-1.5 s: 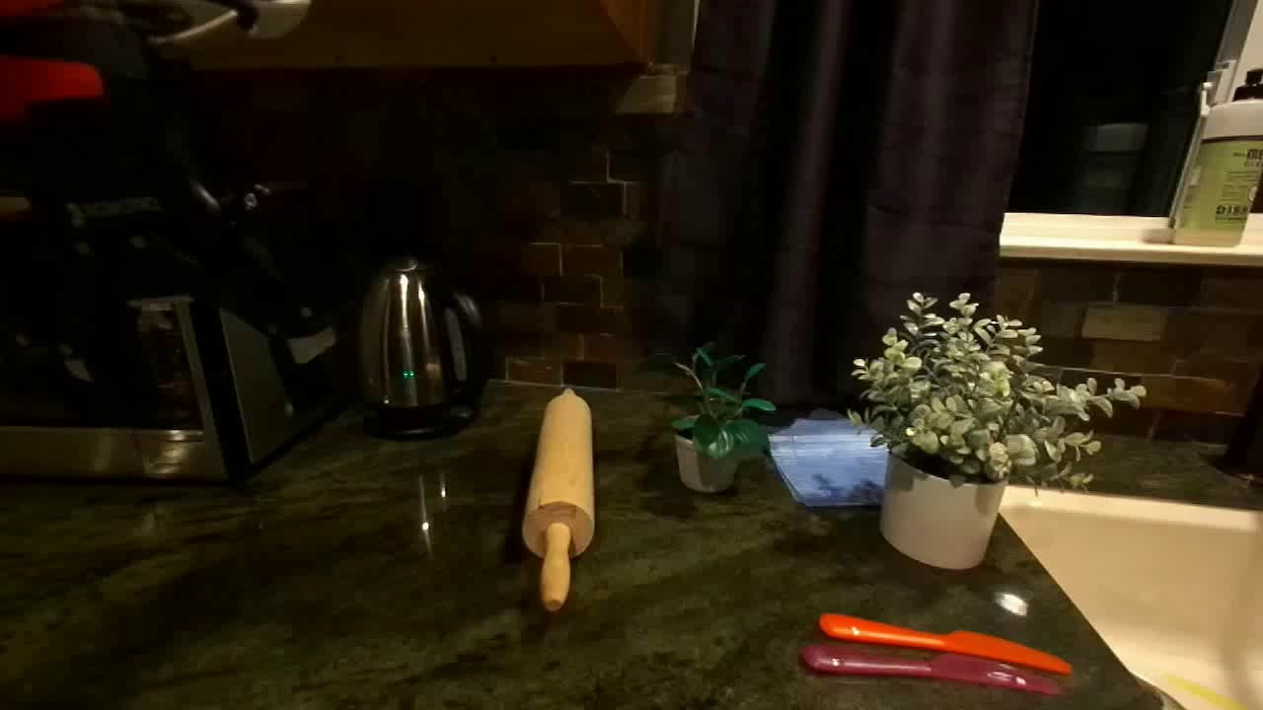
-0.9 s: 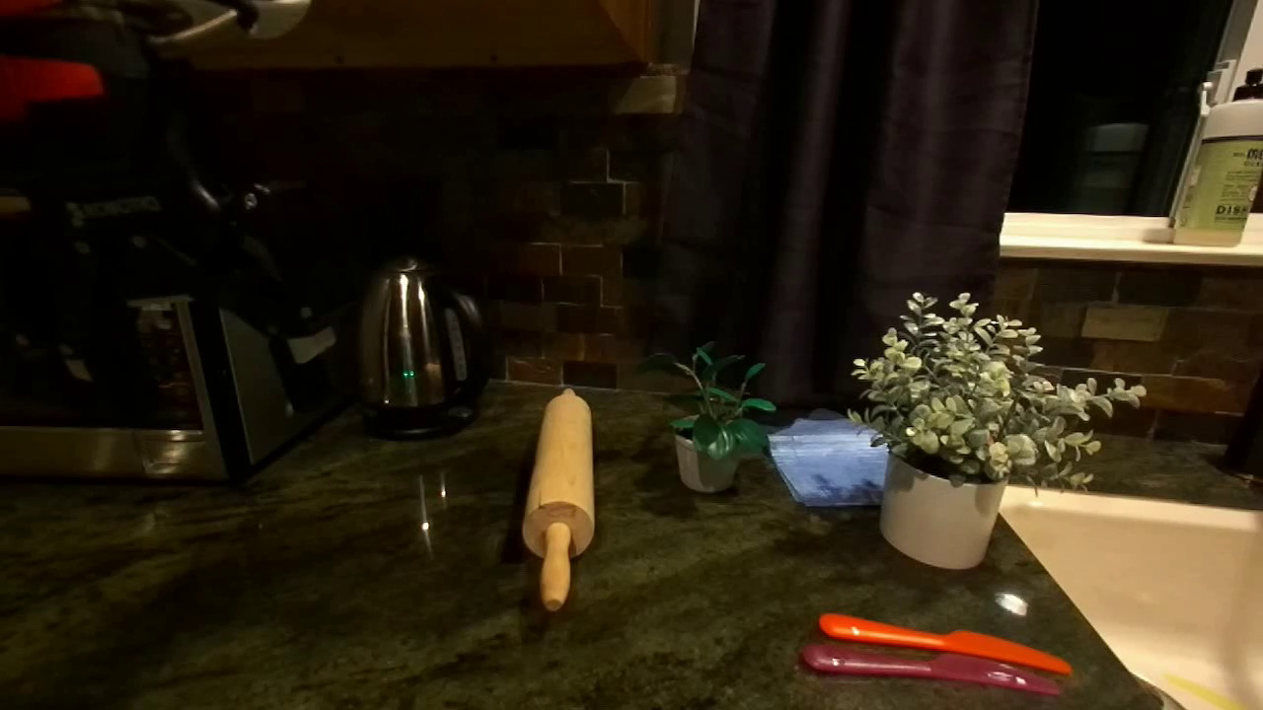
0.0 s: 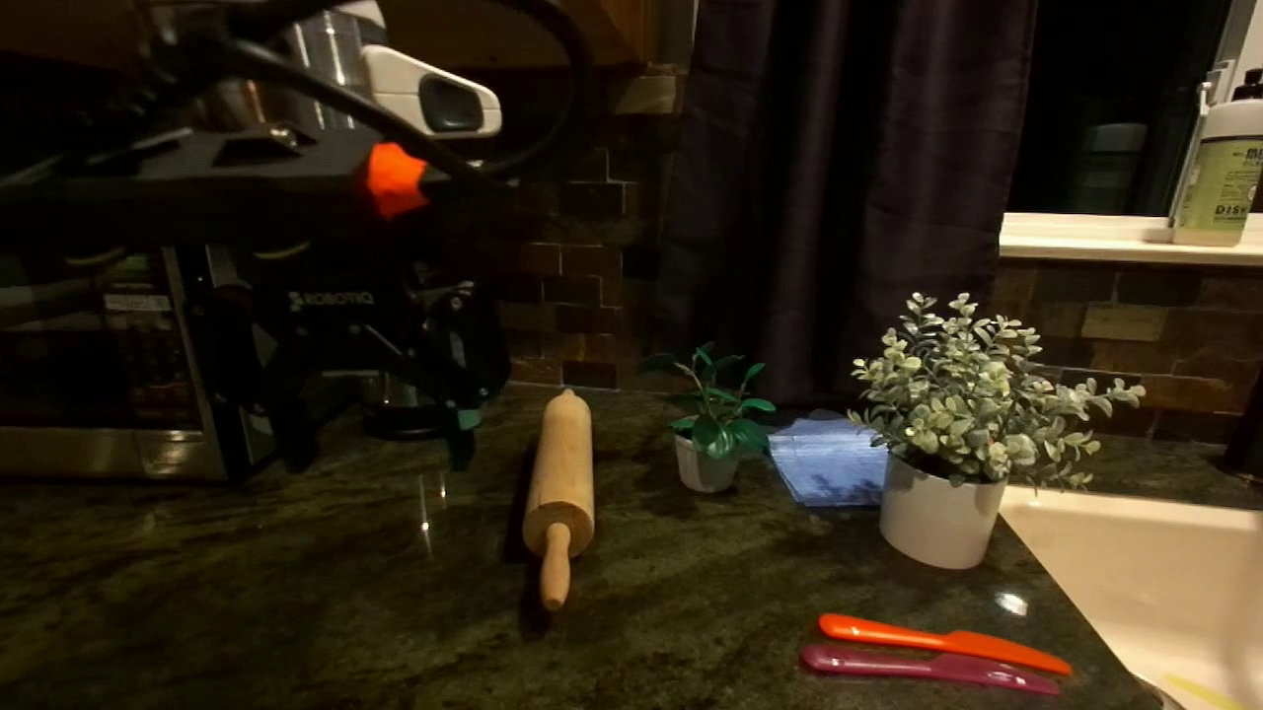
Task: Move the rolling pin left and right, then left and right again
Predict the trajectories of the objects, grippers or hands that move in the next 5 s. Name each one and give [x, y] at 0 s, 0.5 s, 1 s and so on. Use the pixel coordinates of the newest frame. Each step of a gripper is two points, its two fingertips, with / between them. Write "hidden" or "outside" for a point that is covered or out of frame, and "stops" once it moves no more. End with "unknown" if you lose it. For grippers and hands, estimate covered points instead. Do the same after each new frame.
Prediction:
gripper: [458, 462]/[311, 466] [482, 486]/[327, 486] [484, 486]/[329, 486] [476, 480]/[326, 483] [471, 499]/[346, 501] [513, 556]/[401, 549] [544, 564]/[440, 556] [554, 556]/[480, 550] [547, 547]/[527, 546] [574, 550]/[510, 545] [579, 566]/[499, 560]

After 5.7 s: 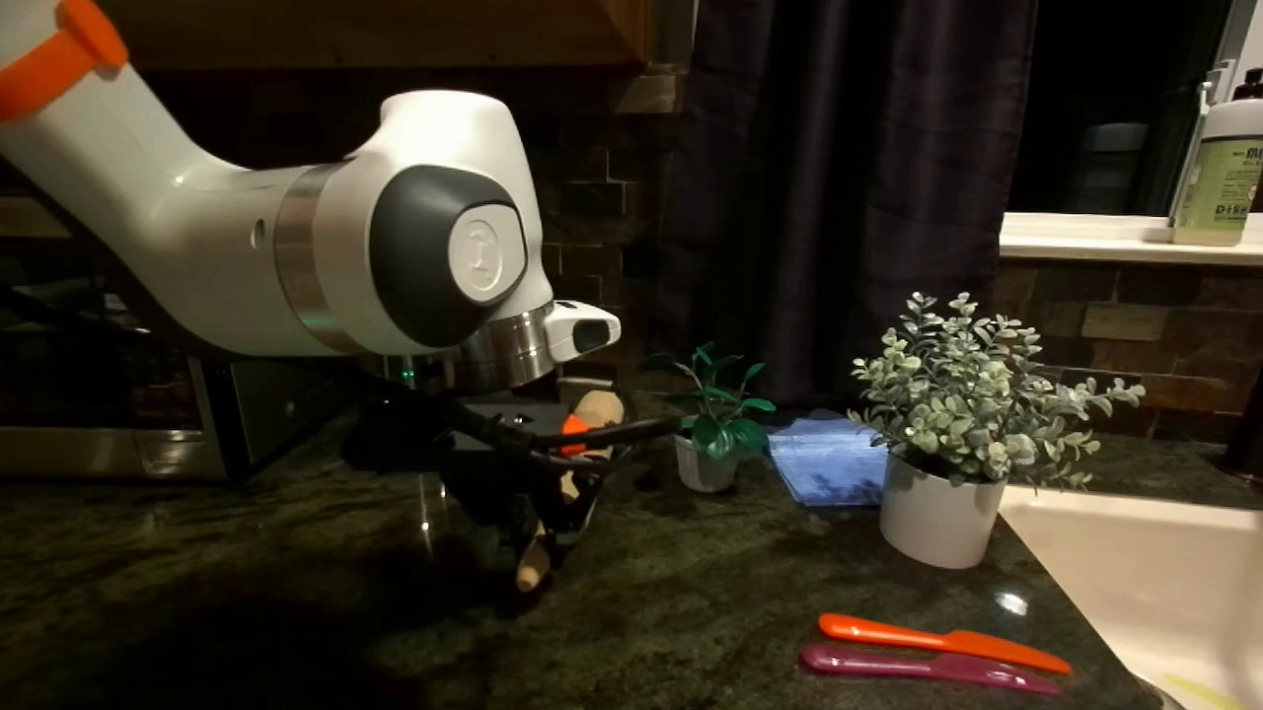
wooden rolling pin: [570, 479] [557, 477] [513, 470] [497, 476] [515, 488] [548, 498] [585, 508] [576, 504] [527, 496] [488, 490] [473, 493]
gripper: [556, 564]/[528, 562] [548, 561]/[521, 560] [504, 552]/[476, 552] [476, 569]/[446, 568] [471, 580]/[443, 578] [515, 599]/[488, 593] [533, 608]/[507, 599] [525, 606]/[498, 598] [490, 594]/[461, 590] [467, 587]/[437, 586] [455, 590]/[424, 590]

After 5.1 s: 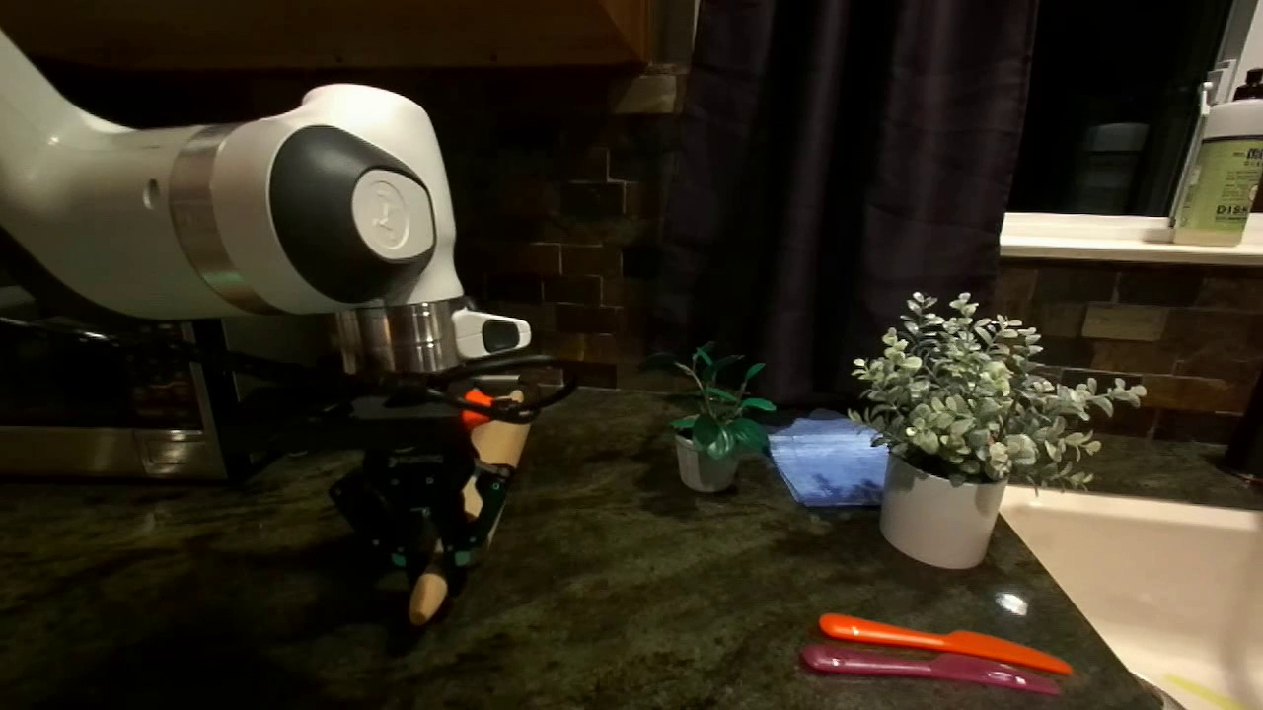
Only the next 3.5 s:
wooden rolling pin: [472, 493] [515, 509] [544, 520] [548, 521] [541, 517] [521, 510] [495, 501] [481, 497]
gripper: [455, 591]/[423, 592] [463, 622]/[434, 616] [461, 634]/[436, 622] [467, 638]/[435, 621] [499, 596]/[423, 563] [491, 502]/[403, 478] [463, 442]/[370, 421] [452, 418]/[356, 400]

